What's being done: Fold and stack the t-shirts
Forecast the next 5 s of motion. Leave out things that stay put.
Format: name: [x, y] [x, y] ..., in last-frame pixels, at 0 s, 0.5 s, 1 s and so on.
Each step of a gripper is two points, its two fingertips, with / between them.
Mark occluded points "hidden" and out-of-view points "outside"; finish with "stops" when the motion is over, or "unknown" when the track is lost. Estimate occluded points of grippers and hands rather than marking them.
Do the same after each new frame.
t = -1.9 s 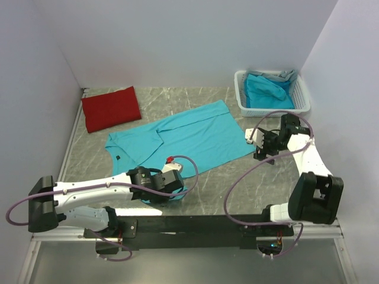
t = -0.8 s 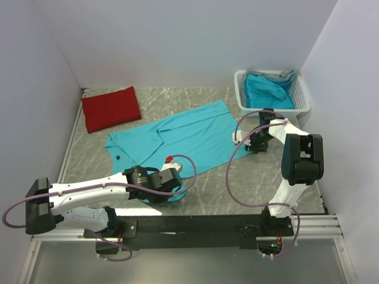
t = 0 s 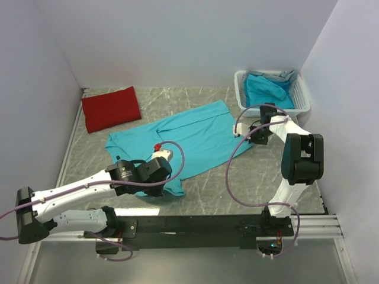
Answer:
robot's left gripper: [162, 191]/[162, 191] [158, 173]/[158, 173] [149, 162]/[149, 162] [141, 146]/[141, 146] [133, 137]/[133, 137] [132, 136]/[132, 136] [134, 131]/[134, 131] [132, 127]/[132, 127] stops
robot's right gripper: [256, 143]/[256, 143] [254, 134]/[254, 134] [250, 132]/[250, 132] [246, 130]/[246, 130] [243, 125]/[243, 125] [242, 122]/[242, 122] [241, 122]/[241, 122] [241, 119]/[241, 119] stops

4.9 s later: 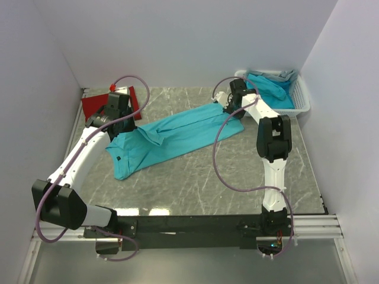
robot's left gripper: [131, 126]/[131, 126] [131, 126]/[131, 126] [131, 126]/[131, 126] [134, 125]/[134, 125] [136, 121]/[136, 121] [137, 120]/[137, 120] [138, 116]/[138, 116] [130, 110]/[143, 110] [102, 120]/[122, 112] [93, 140]/[113, 131] [90, 139]/[110, 129]
robot's right gripper: [239, 118]/[239, 118] [236, 118]/[237, 117] [230, 109]/[232, 106] [222, 111]/[224, 107] [217, 119]/[220, 115] [216, 122]/[219, 117] [216, 122]/[219, 118] [216, 123]/[219, 118] [202, 135]/[203, 130] [152, 138]/[153, 131] [152, 143]/[154, 135]

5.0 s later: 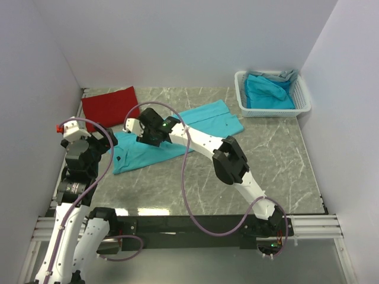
turquoise t-shirt: [173, 137] [173, 137] [173, 137] [173, 137] [173, 137] [173, 137] [173, 137] [173, 137] [175, 137] [188, 151] [194, 157]
robot's left gripper: [90, 139]/[110, 129] [90, 139]/[110, 129] [90, 139]/[110, 129] [90, 139]/[110, 129] [91, 139]/[111, 130] [93, 139]/[113, 130] [95, 139]/[115, 130] stops
robot's right gripper: [152, 143]/[154, 135] [150, 144]/[151, 139] [151, 139]/[151, 139] [165, 127]/[168, 121] [165, 124]/[172, 113] [201, 148]/[202, 133] [232, 142]/[233, 131] [232, 135]/[232, 129] [232, 136]/[232, 136] [248, 169]/[248, 169] [252, 184]/[252, 176]

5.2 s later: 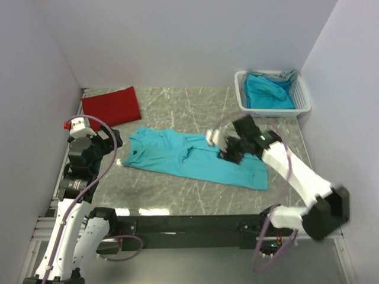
turquoise t-shirt: [194, 157] [194, 157] [194, 157] [194, 157] [195, 155] [201, 148] stops
robot's left gripper: [97, 138]/[117, 130] [97, 138]/[117, 130] [98, 138]/[118, 130] [99, 138]/[119, 130] [99, 138]/[119, 130] [99, 138]/[119, 130] [109, 138]/[127, 131] [137, 147]/[147, 135] [143, 142]/[148, 135] [139, 136]/[139, 136] [135, 134]/[135, 134]
robot's right gripper: [226, 160]/[227, 151] [175, 131]/[181, 125] [175, 139]/[182, 135] [178, 140]/[181, 138] [183, 133]/[183, 133] [197, 121]/[201, 120] [197, 122]/[202, 120] [213, 132]/[218, 126] [232, 168]/[236, 160] [244, 178]/[248, 170] [244, 189]/[245, 182]

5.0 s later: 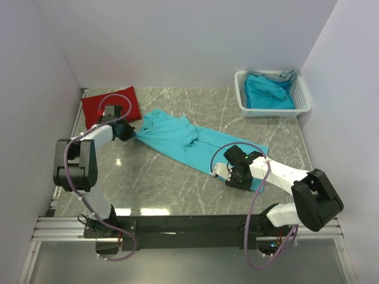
turquoise t-shirt: [201, 148] [200, 149] [195, 150] [195, 150] [195, 150] [195, 150] [195, 150] [207, 143] [217, 137] stops
robot's left gripper: [135, 134]/[135, 134] [130, 136]/[130, 136] [121, 143]/[128, 135] [119, 131]/[129, 123] [122, 137]/[133, 131] [122, 137]/[132, 131] [121, 136]/[132, 131] [120, 137]/[131, 131] [123, 137]/[134, 131] [150, 123]/[160, 118] [161, 119]/[168, 114]
robot's right gripper: [245, 189]/[246, 184] [246, 188]/[246, 188] [232, 171]/[234, 163] [207, 126]/[211, 122] [188, 120]/[195, 119] [182, 129]/[188, 129] [184, 130]/[186, 130] [188, 128]/[188, 128] [217, 112]/[219, 113] [214, 108]/[220, 107] [211, 122]/[217, 117]

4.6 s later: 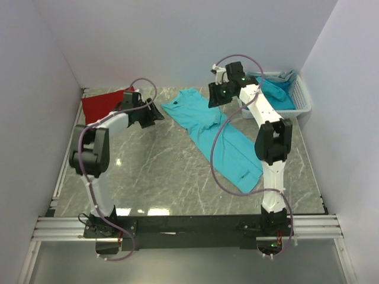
turquoise t-shirt: [218, 137] [218, 137] [218, 137] [201, 131] [201, 131] [200, 131] [196, 142] [191, 154] [189, 157] stops
robot's left gripper: [155, 123]/[163, 118] [164, 117]/[170, 112] [166, 111]/[167, 111] [147, 106]/[149, 105] [138, 96]/[147, 91] [127, 122]/[138, 119] [120, 140]/[133, 138] [117, 140]/[131, 138] [126, 142]/[142, 139] [149, 161]/[159, 156] [151, 137]/[159, 134]
robot's right gripper: [209, 107]/[215, 105] [213, 130]/[219, 124] [215, 142]/[220, 134] [204, 159]/[208, 150] [209, 173]/[213, 163] [214, 170]/[214, 170] [196, 184]/[196, 184] [174, 194]/[174, 189] [190, 131]/[195, 125] [200, 122]/[206, 122] [200, 120]/[206, 122]

